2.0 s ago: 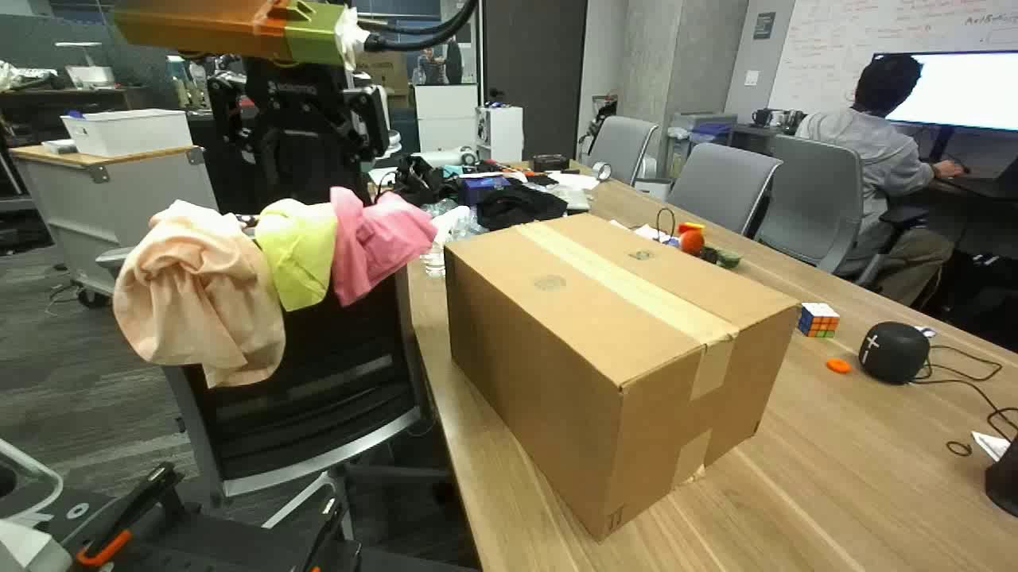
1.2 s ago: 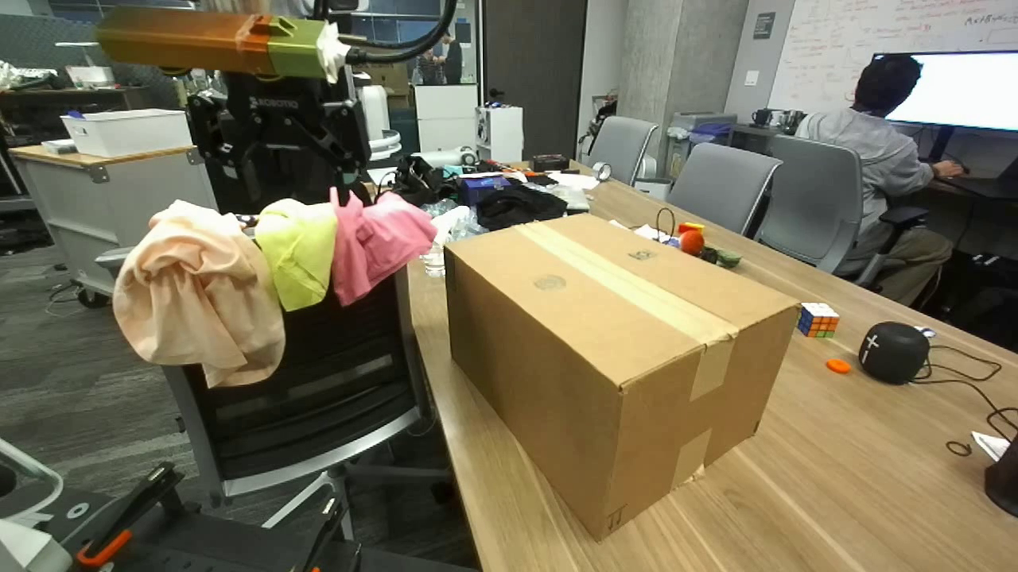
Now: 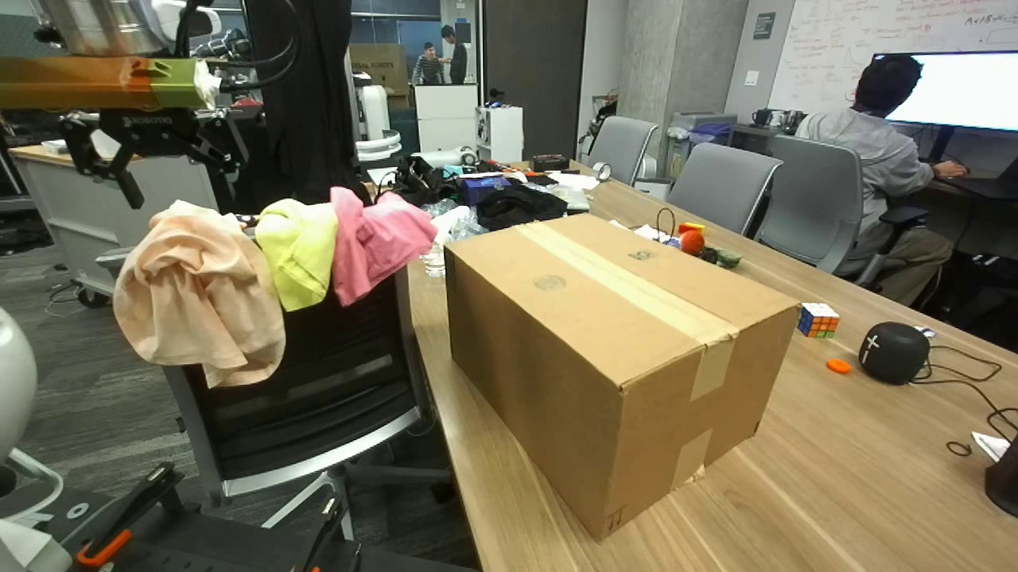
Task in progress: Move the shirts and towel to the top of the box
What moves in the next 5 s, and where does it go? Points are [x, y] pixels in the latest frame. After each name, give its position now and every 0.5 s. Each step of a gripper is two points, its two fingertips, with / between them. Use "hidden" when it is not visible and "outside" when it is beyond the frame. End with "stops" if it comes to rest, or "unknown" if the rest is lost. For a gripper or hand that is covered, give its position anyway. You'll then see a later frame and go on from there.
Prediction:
peach shirt: [200, 292] [200, 292] [200, 292] [200, 292] [200, 292] [199, 291] [199, 291] [198, 295] [181, 297] [159, 229] [157, 188]
gripper: [229, 198]/[145, 205] [174, 215]/[83, 219] [133, 234]/[36, 237] [138, 244]/[47, 253] [162, 233]/[81, 251] [184, 219]/[110, 242] [222, 219]/[157, 245] [216, 229]/[174, 246] [192, 229]/[183, 232] [167, 153]/[157, 155] [154, 87]/[144, 88]

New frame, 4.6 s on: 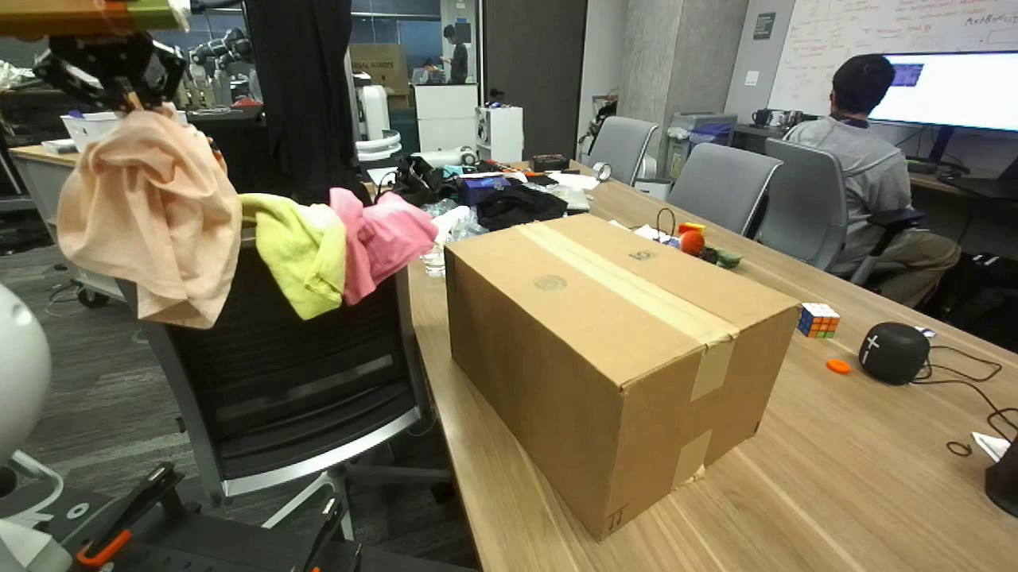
peach shirt: [154, 213] [158, 181] [162, 153] [174, 143] [211, 67] [294, 17] [468, 36] [599, 23] [620, 288] stops
gripper: [160, 131]/[150, 133] [157, 81]/[146, 82] [174, 66]/[163, 67] [183, 60]/[173, 61] outside outside outside outside outside outside [451, 15]/[391, 46]

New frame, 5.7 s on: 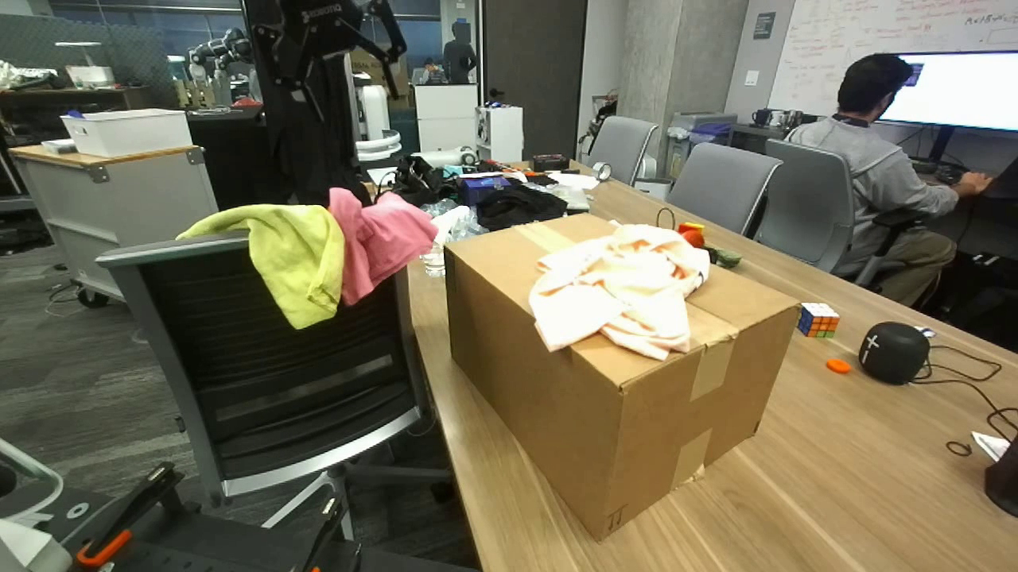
yellow towel: [288, 256] [288, 256] [288, 256] [288, 256] [288, 256] [288, 256] [288, 256] [288, 256] [274, 243] [248, 218] [222, 150]
gripper: [394, 101]/[324, 122] [315, 145]/[239, 158] [245, 178]/[161, 186] [221, 194]/[143, 211] [225, 203]/[155, 225] [245, 200]/[182, 224] [261, 194]/[202, 220] [281, 197]/[228, 226] [275, 210]/[250, 224] [254, 194]/[248, 197] [214, 88]/[207, 91]

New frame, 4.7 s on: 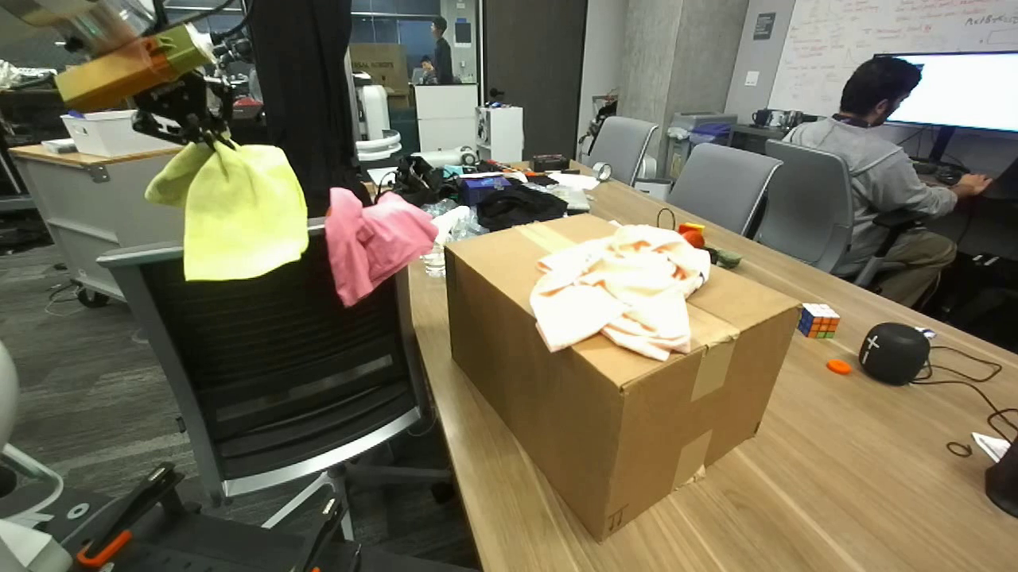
yellow towel: [235, 207] [216, 105] [298, 59] [450, 52] [546, 44] [582, 66] [548, 239] [544, 262] stops
gripper: [231, 152]/[225, 155] [215, 37]/[208, 39] outside outside outside outside outside [516, 11]/[468, 52] [398, 75]/[343, 103] [309, 140]/[247, 162] [293, 166]/[234, 191]

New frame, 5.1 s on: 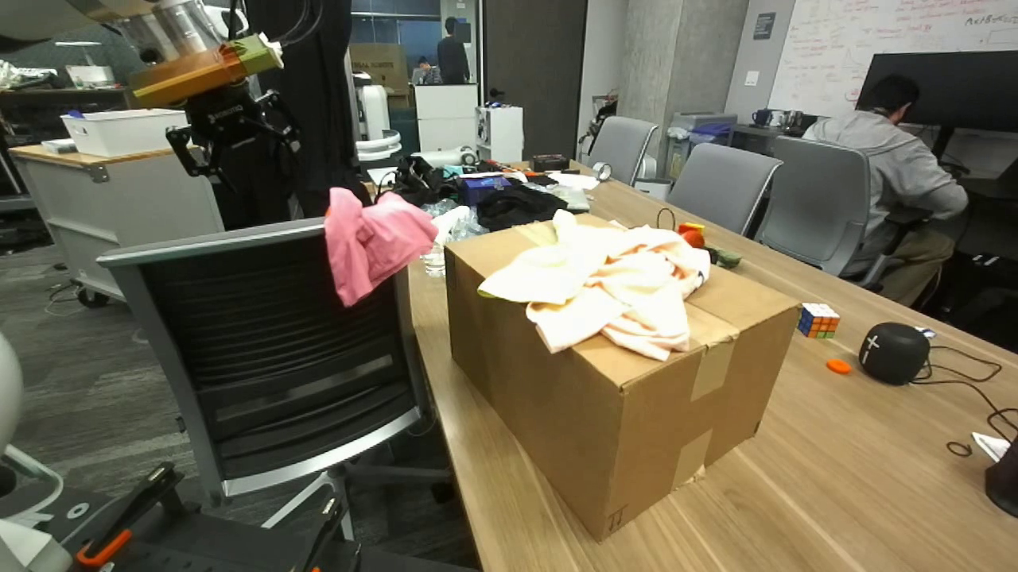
pink shirt: [375, 241] [375, 241] [375, 242] [375, 242] [375, 243] [377, 243] [385, 245] [392, 235] [374, 178] [355, 122] [365, 88]
gripper: [296, 167]/[239, 193] [326, 174]/[274, 203] [349, 172]/[301, 201] [368, 165]/[325, 195] [387, 172]/[346, 204] [392, 179]/[351, 210] [397, 189]/[364, 214] [394, 210]/[385, 216] [380, 186]/[376, 189] [355, 61]/[351, 64] [359, 5]/[355, 8]

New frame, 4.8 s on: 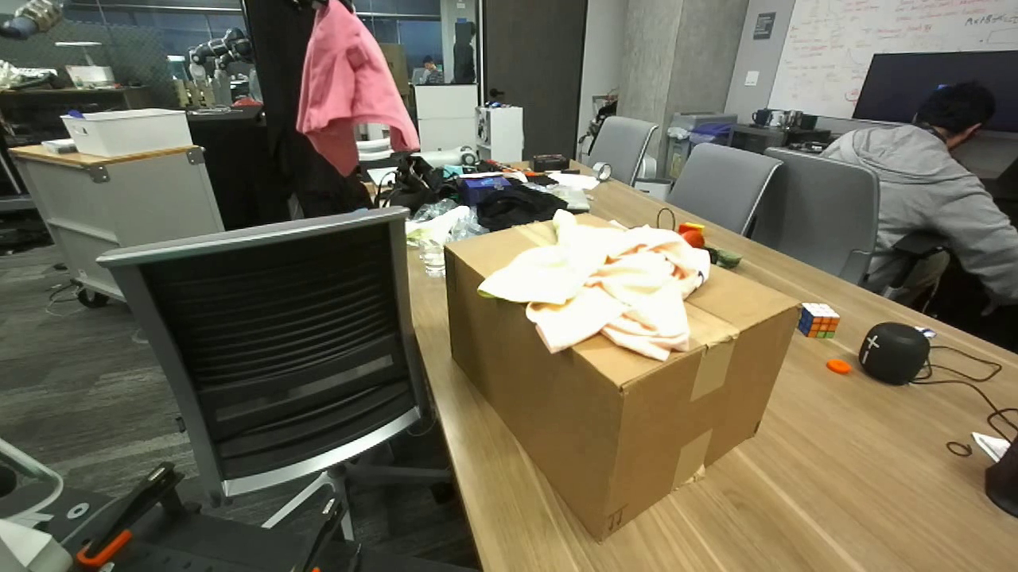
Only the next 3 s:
pink shirt: [348, 87] [393, 89] [485, 92] [575, 93] [617, 199] [614, 222] [614, 222]
gripper: [350, 11]/[346, 15] [398, 13]/[394, 16] [493, 14]/[489, 17] outside outside outside/[556, 23] [565, 25]/[499, 55]

